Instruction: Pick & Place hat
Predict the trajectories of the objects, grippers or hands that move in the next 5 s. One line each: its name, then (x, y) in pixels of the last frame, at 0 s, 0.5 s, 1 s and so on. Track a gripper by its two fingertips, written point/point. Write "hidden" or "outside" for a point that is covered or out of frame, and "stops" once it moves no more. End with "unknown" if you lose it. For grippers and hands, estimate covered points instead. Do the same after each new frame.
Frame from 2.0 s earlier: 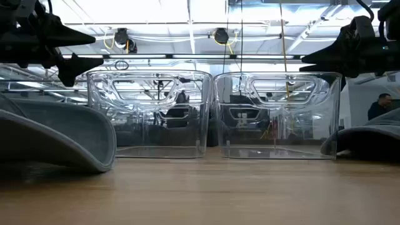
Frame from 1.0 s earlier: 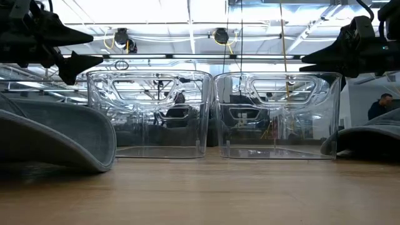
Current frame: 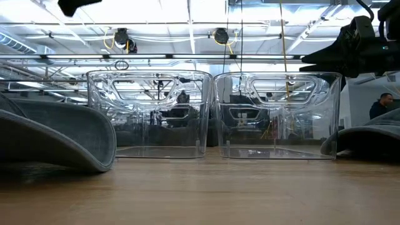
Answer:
gray baseball cap: (50, 133) (50, 133) (50, 133) (50, 133) (50, 133) (50, 133) (50, 133) (50, 133) (50, 133) (50, 137) (50, 120)
robot's left gripper: (106, 0)/outside outside outside outside outside (71, 24)/outside (62, 72)/(28, 46) (51, 109)/(13, 90) (48, 118)/(21, 104) (34, 124)/(31, 123) (15, 104)/(13, 103)

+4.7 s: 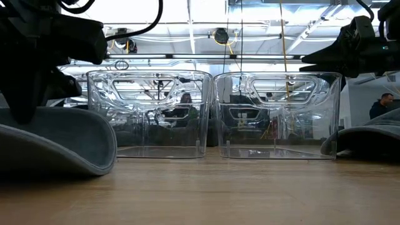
gray baseball cap: (50, 140) (50, 107) (49, 74) (49, 41) (55, 31) (74, 21) (108, 10) hidden hidden hidden hidden
robot's left gripper: (28, 124)/(26, 123) (25, 85)/(24, 84) (50, 48)/(49, 47) (75, 19)/(74, 19) outside outside outside outside outside outside outside
robot's right gripper: (303, 66)/(302, 74) (302, 66)/(302, 74) (303, 67)/(302, 74) (303, 66)/(302, 74) (302, 67)/(302, 74) (302, 67)/(302, 74) (303, 67)/(302, 74) (302, 66)/(302, 74) (302, 66)/(302, 74) (301, 53)/(301, 66) (308, 20)/(303, 33)

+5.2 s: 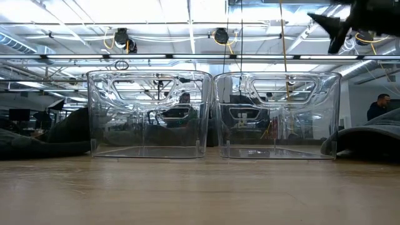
gray baseball cap: hidden hidden hidden hidden (200, 1) (199, 1) hidden hidden hidden (223, 14) (214, 5)
robot's right gripper: outside/(306, 10) outside outside outside outside outside outside outside outside outside outside

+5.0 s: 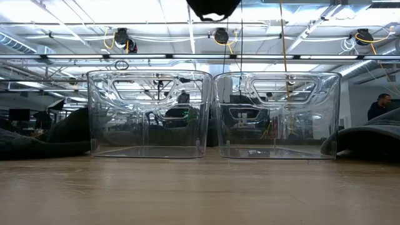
gray baseball cap: (214, 5) hidden hidden hidden hidden hidden hidden hidden (187, 3) (176, 16) (175, 34)
robot's left gripper: outside outside outside outside outside outside outside outside outside outside (189, 7)/(189, 7)

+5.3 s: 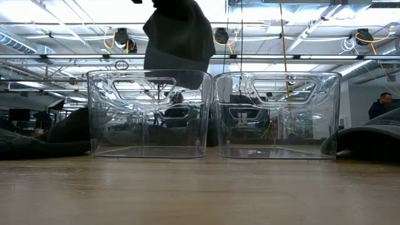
gray baseball cap: (178, 45) (179, 63) (174, 84) (175, 96) (177, 100) stops
robot's left gripper: (187, 20)/(187, 20) (188, 37)/(188, 37) (187, 50)/(187, 50) (184, 73)/(184, 74) (184, 53)/(181, 54) (167, 8)/outside outside outside outside outside outside

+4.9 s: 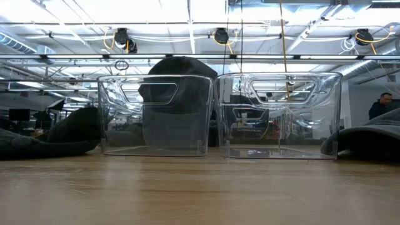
dark gray baseball cap: hidden hidden hidden hidden hidden hidden (392, 18) (376, 9) hidden hidden hidden

